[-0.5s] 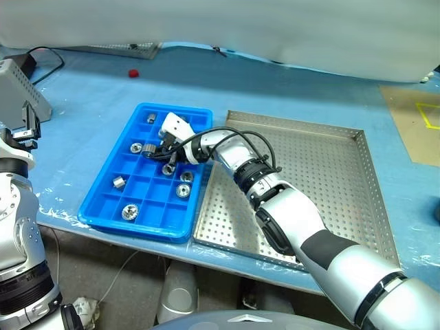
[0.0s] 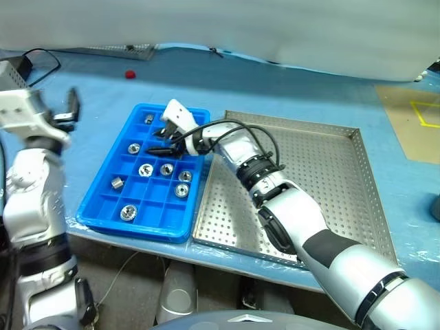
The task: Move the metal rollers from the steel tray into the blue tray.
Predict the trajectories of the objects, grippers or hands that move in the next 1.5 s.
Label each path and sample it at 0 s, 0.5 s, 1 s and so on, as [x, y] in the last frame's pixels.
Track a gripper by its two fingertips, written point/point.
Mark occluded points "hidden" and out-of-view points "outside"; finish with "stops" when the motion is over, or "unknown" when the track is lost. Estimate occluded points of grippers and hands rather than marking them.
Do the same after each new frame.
metal roller: [146, 170] hidden [96, 198] hidden
left gripper: [37, 92]/[73, 89] [199, 105]/[213, 121] [210, 142]/[221, 162] [199, 134]/[214, 155]
right gripper: [154, 133]/[146, 151] [250, 124]/[236, 137] [260, 128]/[243, 140] [262, 136]/[241, 155]

